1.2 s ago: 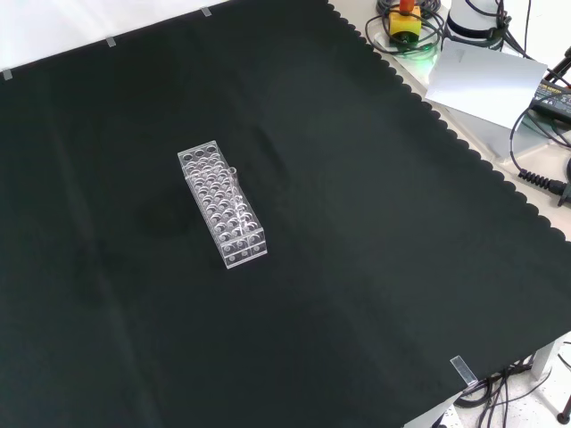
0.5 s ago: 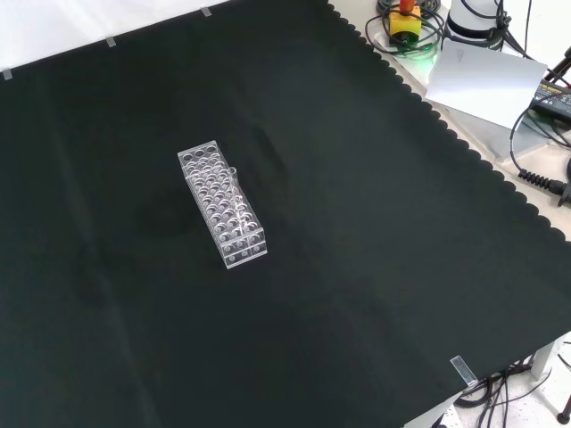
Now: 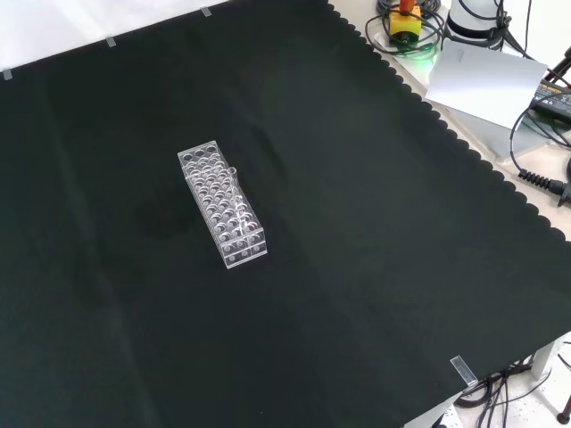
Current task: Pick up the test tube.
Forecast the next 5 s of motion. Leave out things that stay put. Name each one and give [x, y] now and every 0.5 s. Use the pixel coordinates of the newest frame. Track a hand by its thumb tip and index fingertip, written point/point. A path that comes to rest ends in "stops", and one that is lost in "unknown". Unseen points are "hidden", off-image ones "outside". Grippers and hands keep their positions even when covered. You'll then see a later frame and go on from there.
white five-fingered robot hand: outside outside [268, 56]/[196, 51] [265, 102]/[196, 103] [263, 136]/[200, 142] [261, 154]/[208, 161] [260, 169]/[216, 177] [257, 174]/[219, 181] [255, 180]/[222, 184] [251, 184]/[226, 187] [245, 185]/[226, 187]

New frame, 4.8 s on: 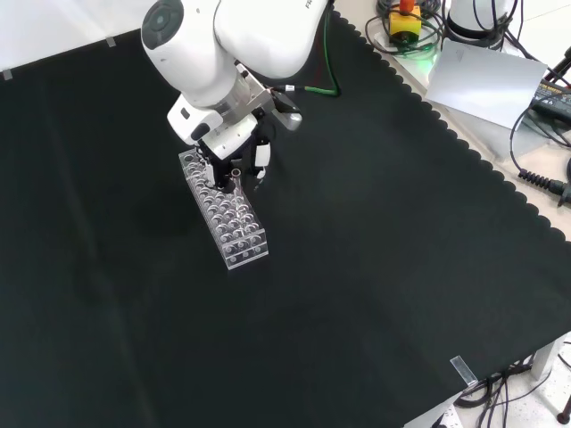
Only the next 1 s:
clear test tube: [240, 205] [236, 201] [233, 189]
white five-fingered robot hand: [247, 186]/[228, 189] [243, 183]/[223, 185] [239, 172]/[219, 173]

